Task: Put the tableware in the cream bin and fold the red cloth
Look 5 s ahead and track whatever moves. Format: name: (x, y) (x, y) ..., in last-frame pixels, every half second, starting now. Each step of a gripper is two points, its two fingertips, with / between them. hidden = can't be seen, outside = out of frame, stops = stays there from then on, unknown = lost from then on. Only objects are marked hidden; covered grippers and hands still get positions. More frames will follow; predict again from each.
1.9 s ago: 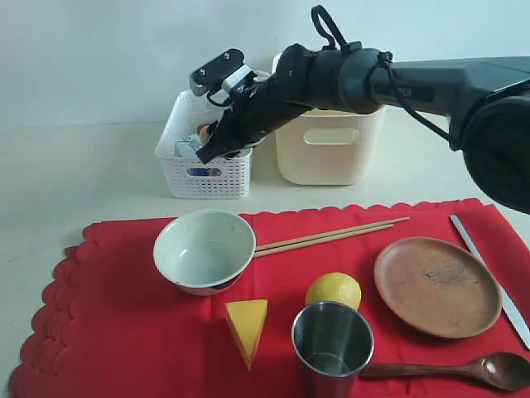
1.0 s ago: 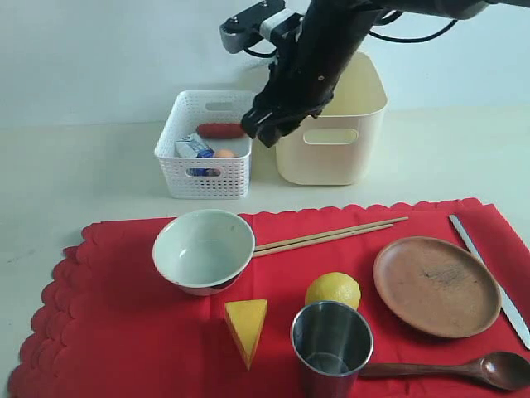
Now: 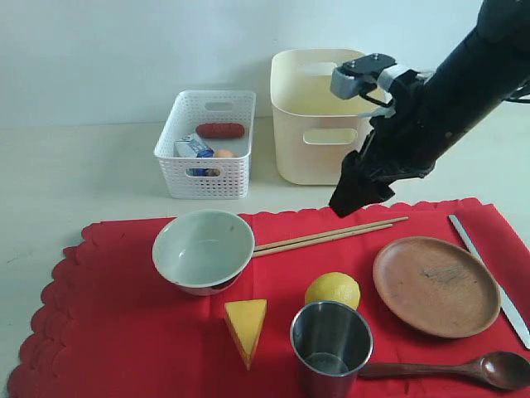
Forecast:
yellow lemon: (333, 294) (333, 294) (333, 294) (333, 295) (332, 292) (330, 278) (328, 265) (332, 257) (334, 247) (301, 170) (265, 137)
robot's right gripper: (334, 209)/(365, 187) (324, 270)/(350, 239) (323, 290)/(350, 260) (323, 307)/(350, 280) (322, 306)/(348, 281) (326, 228)/(327, 227) (315, 232)/(338, 218) (316, 260)/(361, 245) (315, 268)/(351, 259) (277, 185)/(312, 178) (243, 134)/(278, 125)

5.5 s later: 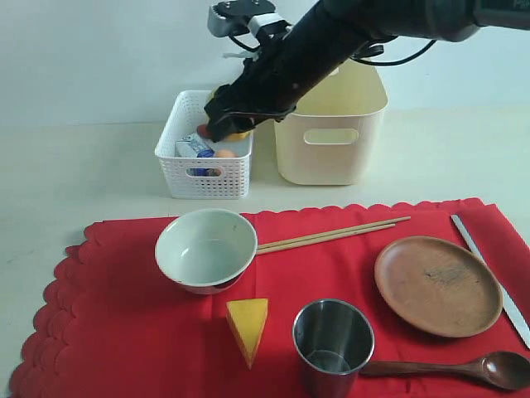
yellow lemon: (229, 114) (224, 117) (219, 120) (213, 125) (201, 135) (189, 145) (180, 153) stops
cream plastic bin: (327, 118) (327, 118) (327, 118) (327, 118) (325, 119) (323, 120) (321, 121) (318, 123) stops
robot's right gripper: (211, 135)/(243, 123) (203, 133)/(232, 118) (208, 140)/(235, 125) (204, 147)/(229, 131) (198, 151)/(233, 134) (196, 149)/(233, 136) (222, 160)/(224, 160) (280, 150)/(281, 149) (370, 155)/(370, 154) (528, 176)/outside outside

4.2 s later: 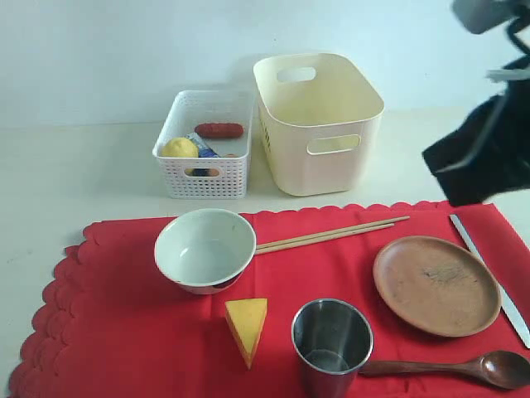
robot's left gripper: outside outside outside outside outside outside outside outside outside (82, 300)/(117, 318) (164, 386)/outside
robot's right gripper: (430, 162)/(431, 162) outside outside outside outside outside outside outside stops

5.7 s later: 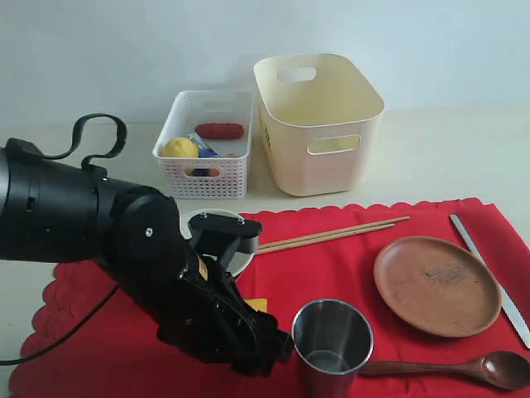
yellow cheese wedge: (247, 328) (247, 328) (247, 328) (245, 329) (246, 325) (257, 301) (232, 227) (151, 123) (185, 95) (207, 110) (213, 134)
robot's left gripper: (247, 358)/(304, 382) (244, 337)/(303, 356) (255, 330)/(313, 354) (257, 322)/(300, 340) (254, 312)/(299, 329) (271, 293)/(321, 314) (256, 209)/(309, 229) (144, 100)/(188, 106) (191, 69)/(229, 74) (216, 93)/(249, 99) (222, 121)/(253, 127)

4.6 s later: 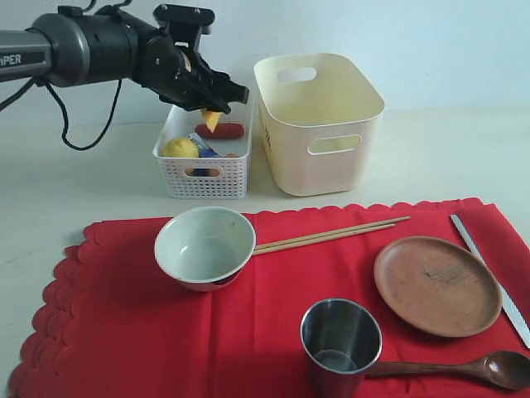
yellow cheese wedge: (211, 115) (213, 139) (234, 137) stops
robot's left gripper: (218, 98)/(250, 104) (221, 122)/(251, 128) (196, 108)/(240, 117) (153, 117)/(199, 130) (135, 120)/(182, 135) (82, 133)/(136, 150) outside/(49, 136) outside stops

